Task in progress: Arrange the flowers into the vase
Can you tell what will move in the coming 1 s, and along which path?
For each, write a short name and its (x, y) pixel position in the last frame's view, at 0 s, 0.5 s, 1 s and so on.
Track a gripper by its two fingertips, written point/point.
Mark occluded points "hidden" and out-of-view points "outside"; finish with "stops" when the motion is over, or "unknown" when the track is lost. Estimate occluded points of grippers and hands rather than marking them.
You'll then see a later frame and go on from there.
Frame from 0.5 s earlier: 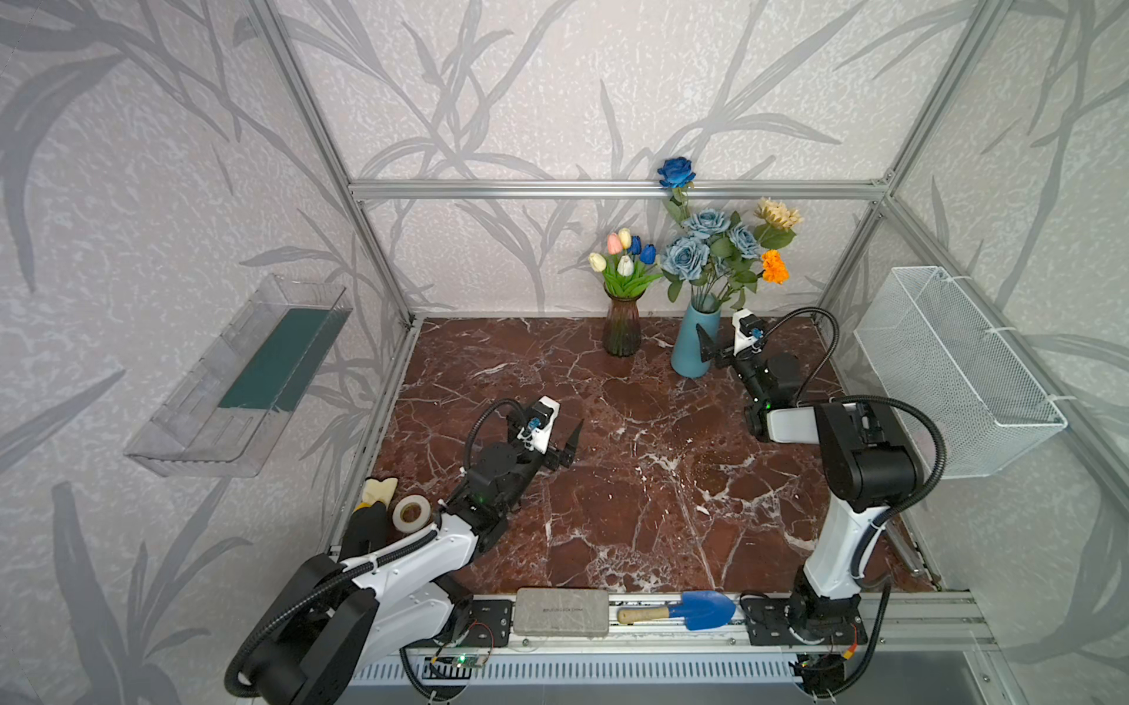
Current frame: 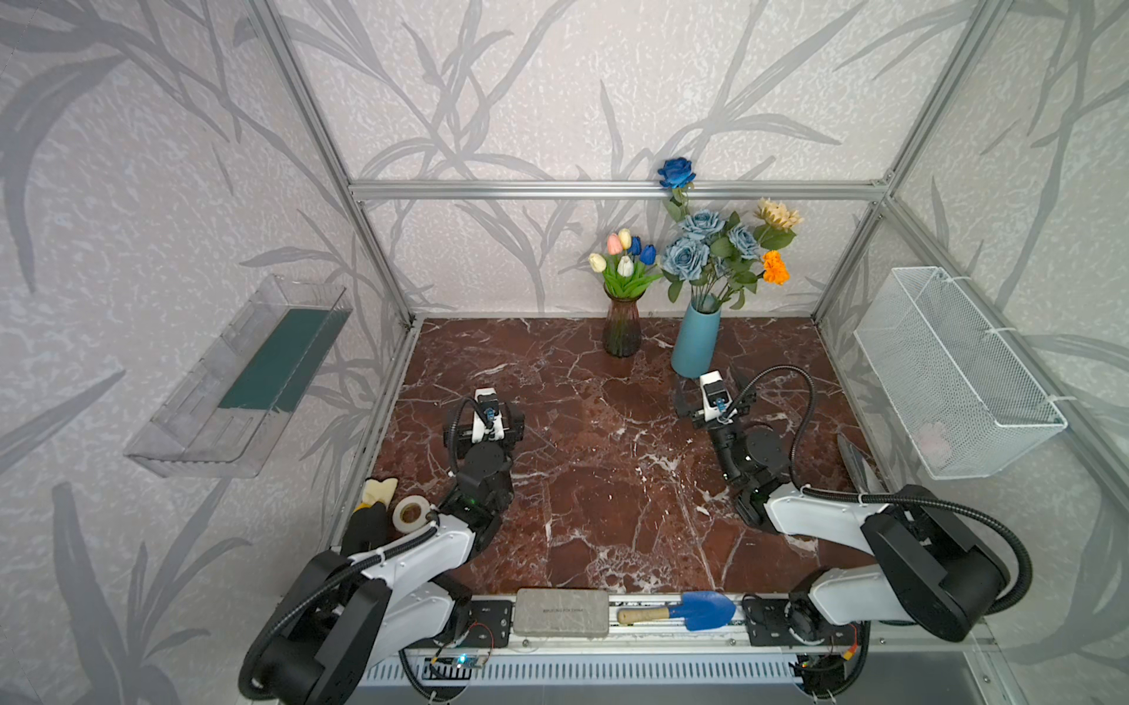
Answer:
robot's left gripper: (455, 403)/(504, 398) (433, 426)/(478, 416) (448, 420)/(493, 415)
robot's right gripper: (680, 374)/(728, 360) (755, 413)/(806, 414) (730, 427)/(773, 422)

